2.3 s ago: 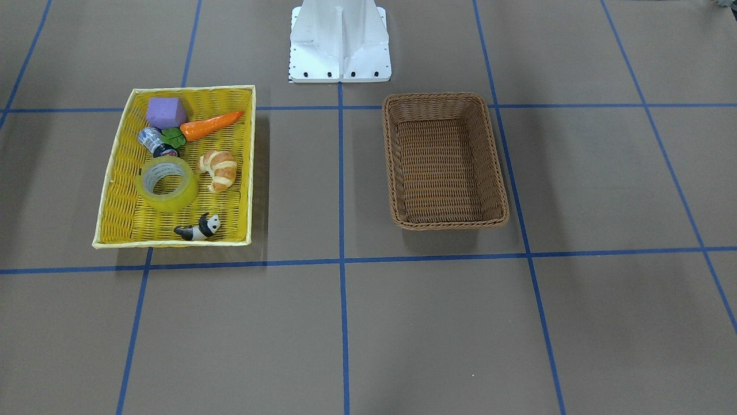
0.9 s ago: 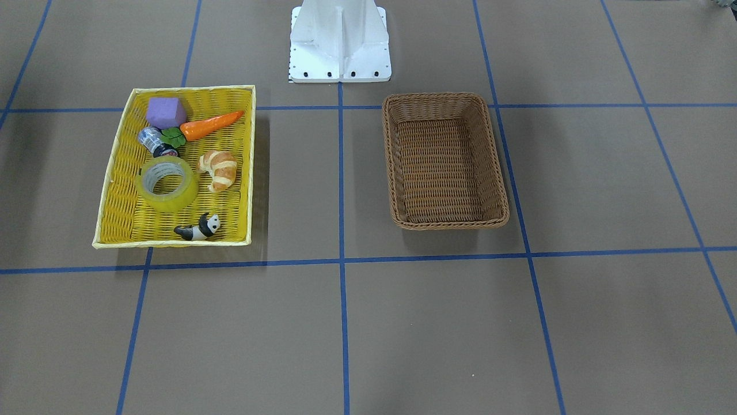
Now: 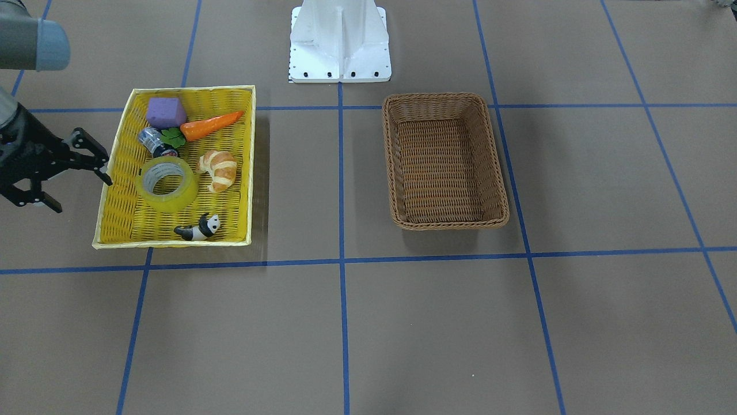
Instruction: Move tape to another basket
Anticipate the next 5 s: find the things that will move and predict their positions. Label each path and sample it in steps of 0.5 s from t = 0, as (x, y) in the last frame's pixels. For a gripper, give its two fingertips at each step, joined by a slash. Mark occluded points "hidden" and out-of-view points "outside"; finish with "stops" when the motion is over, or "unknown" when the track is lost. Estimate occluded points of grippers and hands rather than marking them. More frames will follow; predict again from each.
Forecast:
yellow tape roll: (168, 183) (169, 183) (171, 182) (170, 186) (167, 197) (172, 204) (241, 185) (310, 166) (367, 149) (385, 138) (396, 133)
robot's left gripper: outside outside outside outside outside outside (692, 165)/(654, 133) (564, 161)/(534, 121) (466, 152)/(440, 110) (445, 150)/(419, 109) (430, 148)/(404, 109)
robot's right gripper: (103, 185)/(55, 210) (147, 183)/(109, 204) (161, 187)/(132, 204) (151, 196)/(142, 201) (102, 210)/(90, 215) (146, 220)/(134, 226) (249, 209)/(237, 214) (326, 179)/(315, 185) (357, 164)/(346, 170) (371, 154)/(360, 161) (380, 148)/(370, 154)

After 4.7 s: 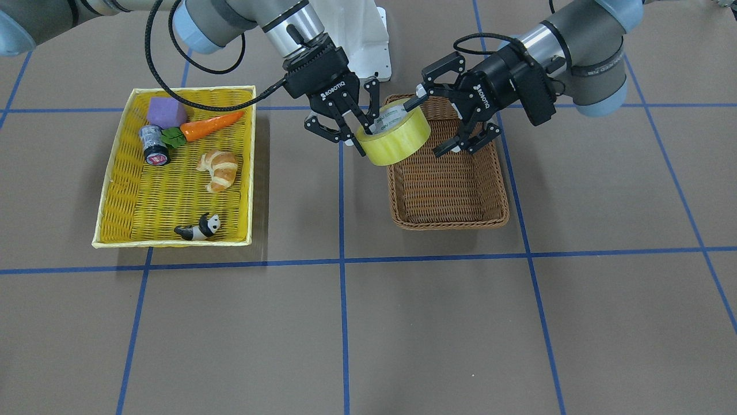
yellow tape roll: (394, 133) (397, 134) (400, 135) (403, 137) (406, 138) (410, 140) (423, 149) (423, 158) (424, 163) (428, 165) (432, 168)
robot's left gripper: (436, 150)/(409, 109) (423, 146)/(402, 113) (422, 147)/(406, 125) (427, 149)/(412, 129) (427, 148)/(416, 135) (430, 150)/(420, 141) (442, 157)/(432, 149) (445, 169)/(434, 163) (445, 169)/(432, 161) (466, 170)/(443, 153) (554, 187)/(527, 168)
robot's right gripper: (377, 150)/(367, 156) (381, 147)/(371, 153) (380, 127)/(346, 149) (312, 156)/(262, 176) (156, 209)/(91, 226) outside outside outside outside outside outside

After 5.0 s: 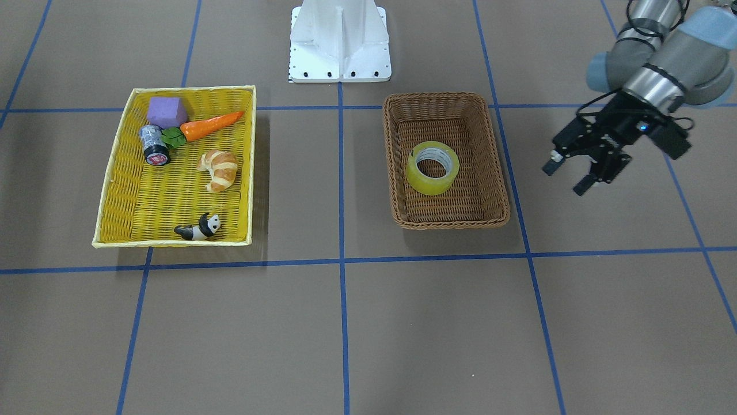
robot's left gripper: (565, 189)/(538, 170) outside/(697, 187) outside outside outside outside outside outside stops

